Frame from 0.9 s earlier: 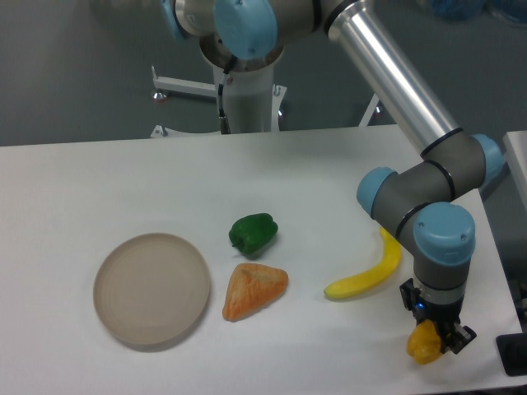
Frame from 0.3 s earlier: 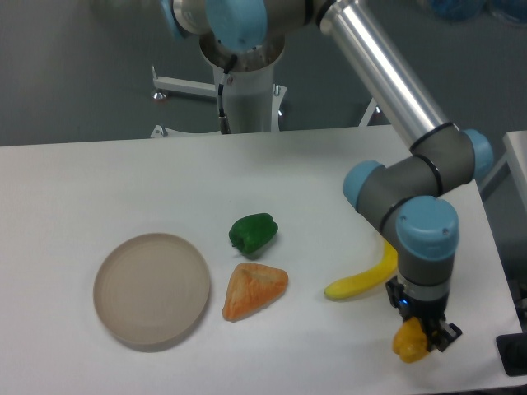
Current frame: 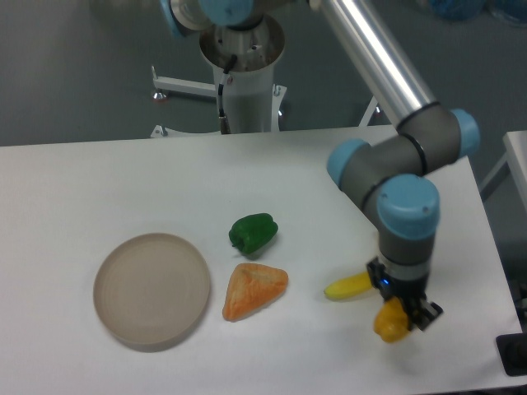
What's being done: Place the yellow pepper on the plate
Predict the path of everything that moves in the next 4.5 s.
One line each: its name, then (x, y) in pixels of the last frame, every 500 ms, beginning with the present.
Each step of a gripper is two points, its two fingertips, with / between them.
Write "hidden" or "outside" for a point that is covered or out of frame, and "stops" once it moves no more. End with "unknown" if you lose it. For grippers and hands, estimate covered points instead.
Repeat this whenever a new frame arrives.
yellow pepper: (394, 317) (302, 280) (207, 271) (173, 270) (153, 270) (153, 273) stops
gripper: (415, 327)/(393, 306) (326, 281)/(303, 264) (225, 269)/(202, 255) (176, 268)/(153, 256) (167, 270)/(144, 260) (169, 273)/(143, 261) (173, 275)/(135, 257) (202, 275)/(162, 257) (287, 286)/(249, 258) (351, 303)/(313, 274)

